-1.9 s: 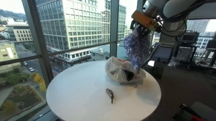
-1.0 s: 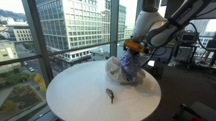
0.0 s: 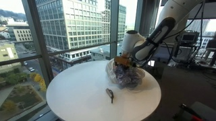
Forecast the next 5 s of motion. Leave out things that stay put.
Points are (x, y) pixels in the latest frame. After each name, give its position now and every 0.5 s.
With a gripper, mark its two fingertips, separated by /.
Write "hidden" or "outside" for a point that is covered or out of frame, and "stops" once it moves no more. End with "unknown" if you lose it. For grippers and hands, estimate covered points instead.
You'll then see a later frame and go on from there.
gripper: (121, 71)/(119, 70) (123, 68)/(122, 67) (124, 71)/(122, 71) (125, 72)/(121, 72) (135, 62)/(125, 63) (141, 64)/(129, 68) (130, 83)/(118, 87) (121, 94)/(109, 99) (116, 94)/(105, 100) (114, 91)/(105, 97) (111, 91)/(106, 93)

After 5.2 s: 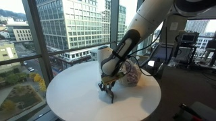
grey utility lighter: (110, 94) (114, 84) (123, 67) (131, 61) (131, 68) (129, 70) hidden hidden hidden hidden hidden
gripper: (110, 91)/(107, 93) (113, 84)/(109, 85) (125, 64)/(121, 65) (135, 61)/(131, 61) (132, 68)/(129, 69) (130, 67)/(125, 68) (136, 60)/(127, 63) (132, 59)/(123, 62) (127, 65)/(120, 67) (125, 69)/(120, 73) (123, 72)/(119, 76)

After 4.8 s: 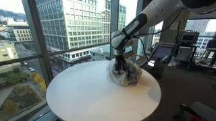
purple patterned cloth: (130, 74) (130, 73) (130, 73) (129, 74) (125, 77) (122, 79) (119, 82) (116, 85) stops
white and red plastic bag: (124, 73) (124, 72) (124, 72) (124, 72) (120, 75) (117, 77) (115, 80) (115, 83) stops
grey utility lighter: hidden hidden hidden hidden (121, 77) (119, 81) (117, 85) (114, 89) (113, 90) (113, 90) (114, 89)
gripper: (124, 71)/(120, 75) (123, 73)/(120, 76) (123, 76)/(122, 76) (116, 72)/(115, 72) (107, 62)/(106, 61) (101, 50)/(100, 49) (107, 59)/(105, 58) (124, 57)/(115, 59) (135, 63)/(124, 68) (134, 72)/(123, 77) (135, 74)/(128, 78)

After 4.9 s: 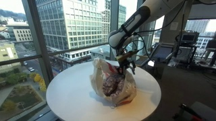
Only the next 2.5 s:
purple patterned cloth: (115, 85) (117, 83) (122, 80) hidden hidden hidden
white and red plastic bag: (113, 83) (115, 81) (119, 77) (119, 73) (118, 69) (119, 70)
grey utility lighter: (113, 90) (116, 85) hidden hidden hidden hidden
gripper: (134, 74)/(126, 79) (136, 70)/(134, 72) (138, 60)/(138, 60) (137, 42)/(137, 42) (139, 42)/(139, 42) (139, 49)/(138, 51)

